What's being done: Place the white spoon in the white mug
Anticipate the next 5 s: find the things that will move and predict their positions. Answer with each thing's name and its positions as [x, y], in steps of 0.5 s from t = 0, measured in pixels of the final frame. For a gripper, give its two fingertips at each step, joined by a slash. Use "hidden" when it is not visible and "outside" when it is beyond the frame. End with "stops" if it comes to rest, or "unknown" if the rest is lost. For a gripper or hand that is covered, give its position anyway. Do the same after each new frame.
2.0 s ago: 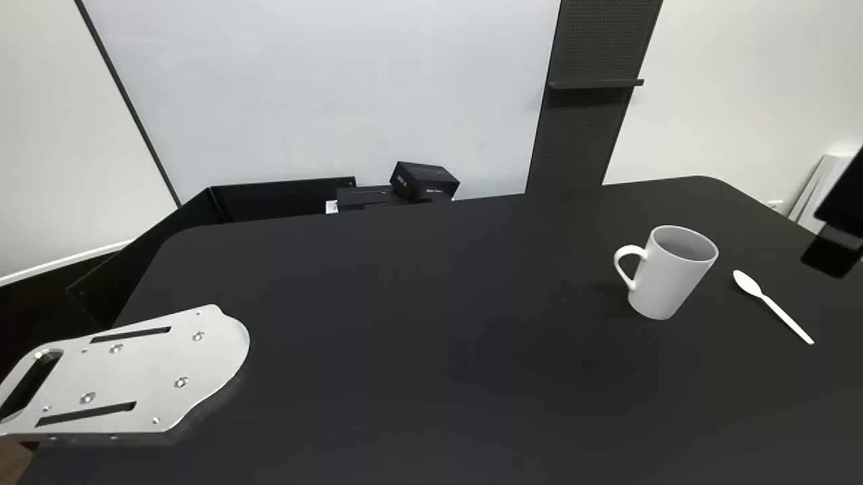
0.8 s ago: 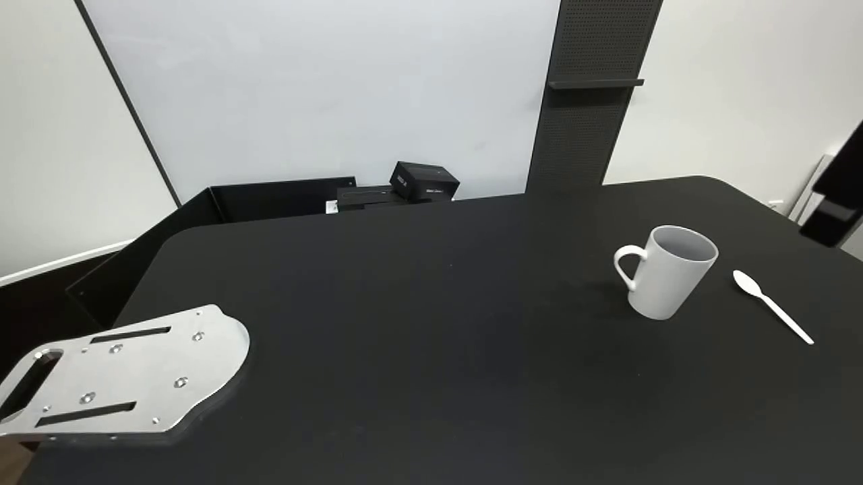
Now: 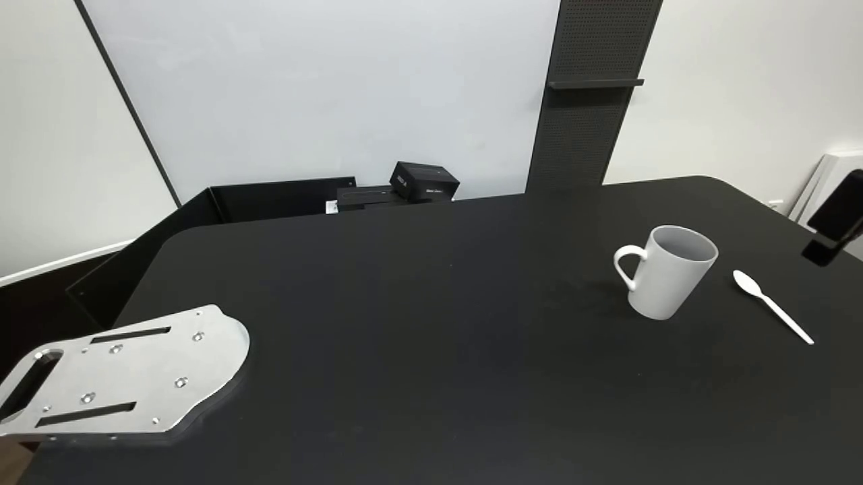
gripper: outside/[815, 259] outside/[831, 274] outside/[839, 284] outside/[849, 283] outside/[849, 283] outside/[826, 274] [834, 265]/[787, 274] [809, 273]/[764, 282] [813, 284]/[768, 291] [797, 281]/[755, 289] [780, 285]/[740, 294]

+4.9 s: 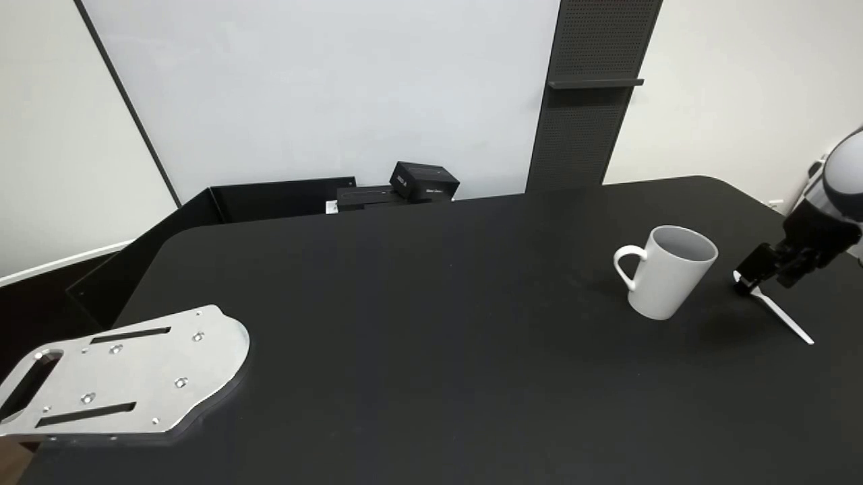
white plastic spoon: [771, 304] [771, 304] [771, 304] [779, 303] [783, 289] [781, 257] [771, 227] [741, 205] [711, 182] [690, 178] [674, 181]
gripper: [782, 284]/[741, 293] [772, 290]/[733, 299] [772, 295]/[737, 303] [769, 296]/[754, 299] [783, 293]/[771, 295] [795, 266]/[781, 267] [764, 212]/[750, 211] [726, 165]/[712, 162] [711, 167]/[697, 165] [693, 169]/[678, 168] [675, 168]/[660, 168]

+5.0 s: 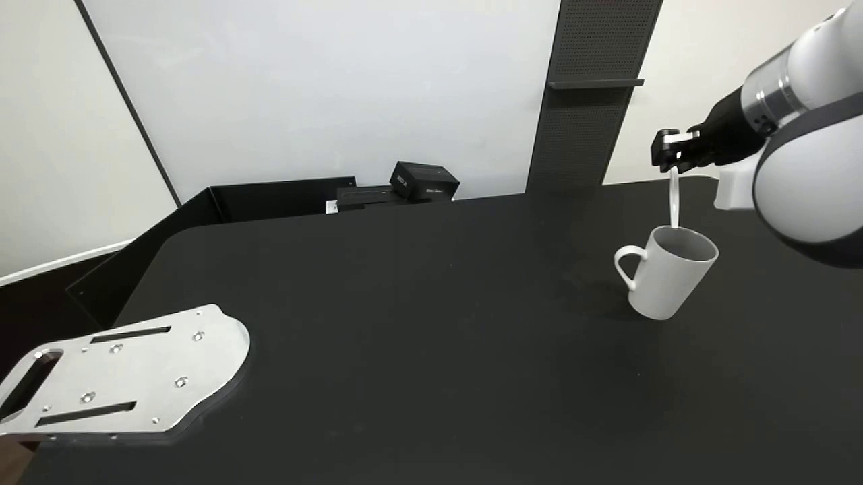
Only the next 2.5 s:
white plastic spoon: [674, 181] [683, 204] [683, 231] [682, 267] stops
gripper: [675, 168]/[660, 168] [685, 193]/[669, 194] [695, 219]/[676, 219] [730, 210]/[677, 212] [755, 192]/[690, 198] [797, 214]/[736, 229]

